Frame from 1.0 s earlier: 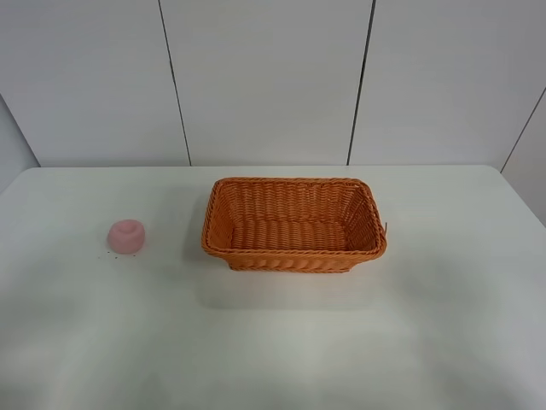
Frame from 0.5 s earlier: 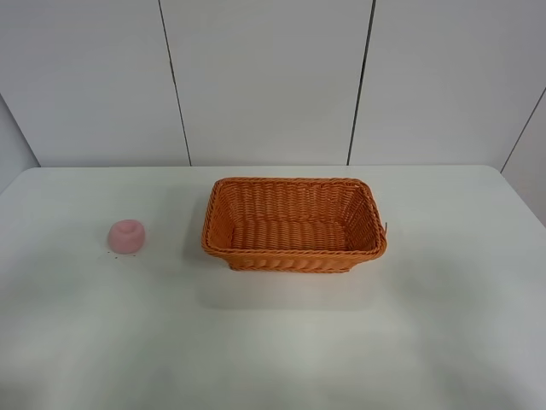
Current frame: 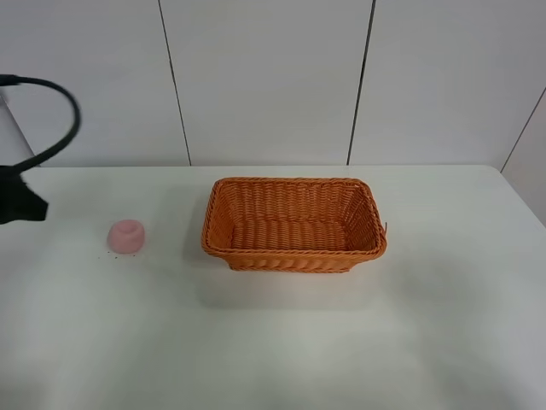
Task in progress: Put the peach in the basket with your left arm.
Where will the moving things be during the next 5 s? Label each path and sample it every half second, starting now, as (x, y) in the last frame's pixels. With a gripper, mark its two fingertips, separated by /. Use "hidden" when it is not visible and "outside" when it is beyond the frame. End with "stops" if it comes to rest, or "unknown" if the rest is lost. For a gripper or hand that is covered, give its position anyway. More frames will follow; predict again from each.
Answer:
pink peach: (126, 237) (126, 237) (126, 237) (124, 237) (107, 183) (185, 196) (264, 209) (282, 225) (282, 231) stops
black gripper: outside (87, 203)/(131, 202) (103, 226)/(143, 228) (109, 236)/(137, 242) (96, 178)/(113, 185) (177, 190)/(191, 198) (257, 203)/(269, 211) (266, 192)/(295, 204) (222, 149)/(267, 158) (159, 130)/(203, 131) (103, 127)/(146, 123)

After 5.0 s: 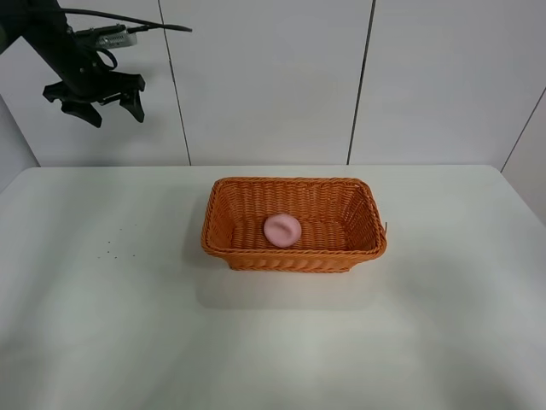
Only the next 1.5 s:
black gripper: (98, 127)/(142, 122) (65, 157)/(106, 153) (13, 270)/(34, 266) outside

